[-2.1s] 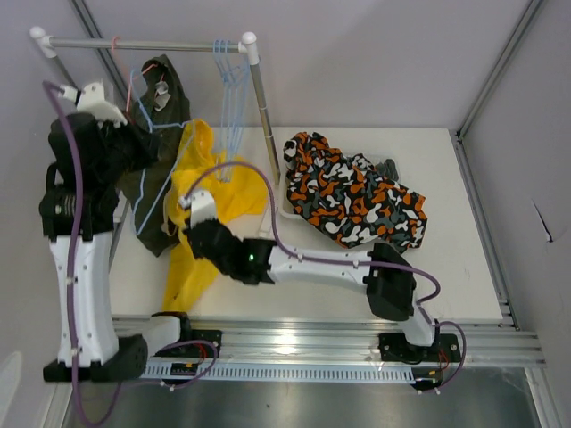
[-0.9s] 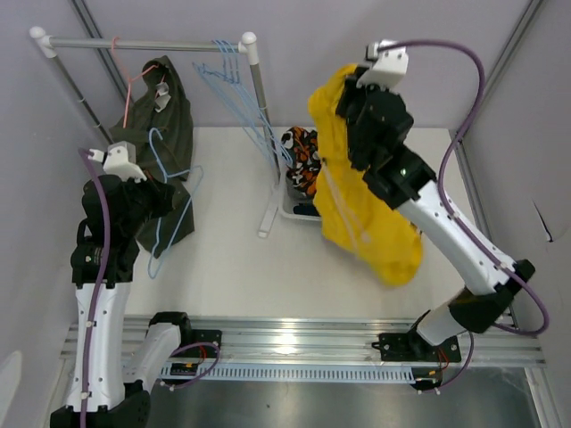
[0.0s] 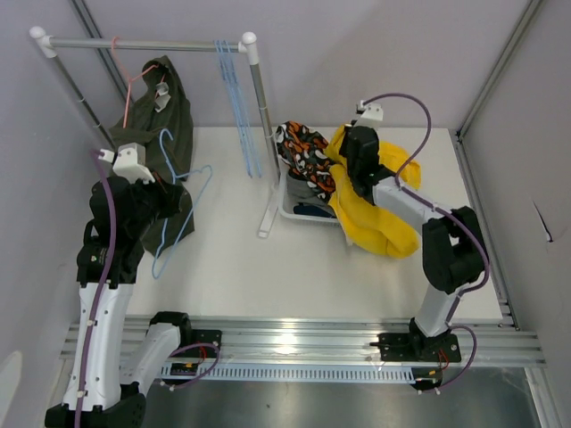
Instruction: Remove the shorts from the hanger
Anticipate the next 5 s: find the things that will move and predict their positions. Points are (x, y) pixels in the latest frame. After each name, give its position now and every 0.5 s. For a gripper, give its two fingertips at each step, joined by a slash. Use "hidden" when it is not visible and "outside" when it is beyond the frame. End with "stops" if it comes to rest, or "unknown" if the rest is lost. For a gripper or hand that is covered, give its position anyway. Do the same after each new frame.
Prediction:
olive green shorts: (157, 157) (157, 157) (157, 157) (157, 157) (157, 157) (157, 157) (157, 157) (157, 157) (163, 160) (168, 145) (182, 162)
light blue hanger: (177, 203) (171, 192) (164, 159) (183, 120) (197, 108) (207, 110) (205, 110) (215, 106) (215, 108) (212, 108) (209, 109)
pink hanger: (136, 96) (136, 96) (136, 96) (136, 96) (136, 96) (136, 96) (136, 96) (136, 96) (127, 99) hidden (134, 78)
robot's left gripper: (181, 188)/(181, 188) (176, 180)/(176, 180) (167, 145)/(167, 145) (177, 94)/(177, 94) (206, 84)/(207, 84) (159, 84)/(192, 76) (117, 98)/(149, 86) (116, 118)/(145, 106) (136, 109)/(136, 109) (145, 102)/(145, 102) (151, 89)/(151, 89)
robot's right gripper: (352, 134)/(352, 134) (338, 177)/(338, 177) (333, 149)/(362, 156) (339, 186)/(369, 189) (330, 221)/(361, 220) (331, 225)/(362, 224) (334, 229)/(364, 227) (334, 235)/(364, 233) (335, 232)/(365, 230) (331, 236)/(360, 233) (247, 215)/(278, 197)

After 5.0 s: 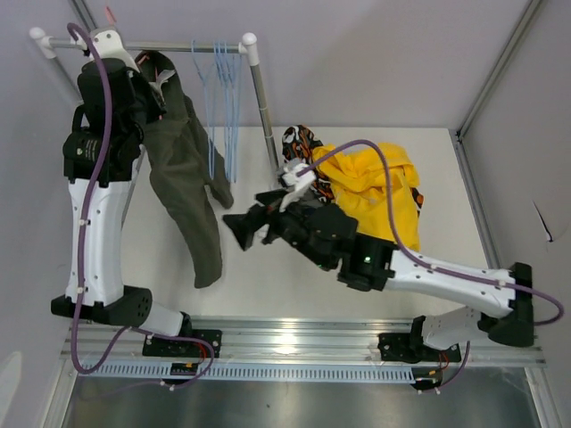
olive green shorts: (184, 165) (168, 174) (174, 183) (192, 220) (205, 228) (236, 255) (316, 189) (331, 112) (338, 144) (336, 151) (333, 155)
light blue hanger: (209, 109) (203, 109) (203, 107) (207, 105) (217, 107) (209, 108) (222, 103) (208, 107) (213, 109) (205, 107) (196, 105)
pink hanger: (134, 78) (141, 91) (138, 115) (149, 160) (163, 200) (137, 213) (133, 218) (135, 218) (141, 198) (155, 156) (171, 111)
robot's left gripper: (149, 94)/(149, 94) (152, 106)/(152, 106) (147, 128)/(147, 128) (144, 144)/(144, 144) (180, 193)/(180, 193) (146, 208)/(146, 208) (143, 210)/(143, 210) (144, 210)/(144, 210) (148, 190)/(148, 190) (151, 118)/(151, 118) (173, 78)/(173, 78)
robot's right gripper: (225, 216)/(257, 195) (149, 233)/(183, 208) (172, 260)/(172, 260) (193, 301)/(194, 300) (187, 260)/(188, 259) (247, 262)/(248, 262) (329, 100)/(330, 100) (368, 40)/(369, 40) (370, 148)/(370, 149) (360, 196)/(360, 196) (325, 189)/(346, 192)

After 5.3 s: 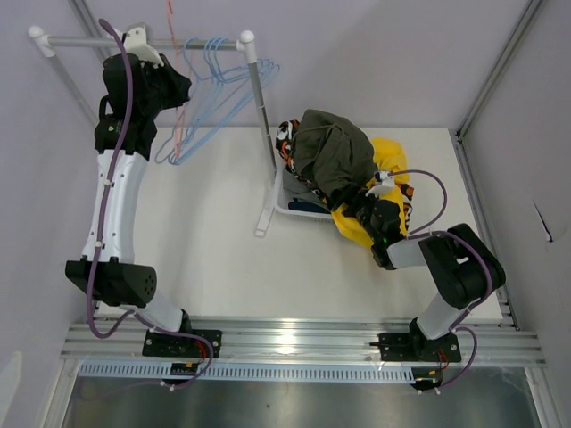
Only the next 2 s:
yellow shorts: (369, 193) (369, 193) (367, 198) (367, 205) (367, 205)
light blue hanger: (191, 103) (209, 103) (192, 109) (198, 107) (204, 110)
pink hanger: (178, 89) (187, 111) (181, 105) (179, 103) (192, 109)
robot's left gripper: (189, 82)/(189, 82) (191, 113)/(201, 110) (156, 115)/(191, 109) (150, 174)/(185, 172) (155, 227)/(188, 224)
robot's right gripper: (324, 190)/(345, 192) (323, 190)/(344, 192) (321, 195)/(345, 197) (345, 189)/(375, 188) (384, 238)/(407, 231)

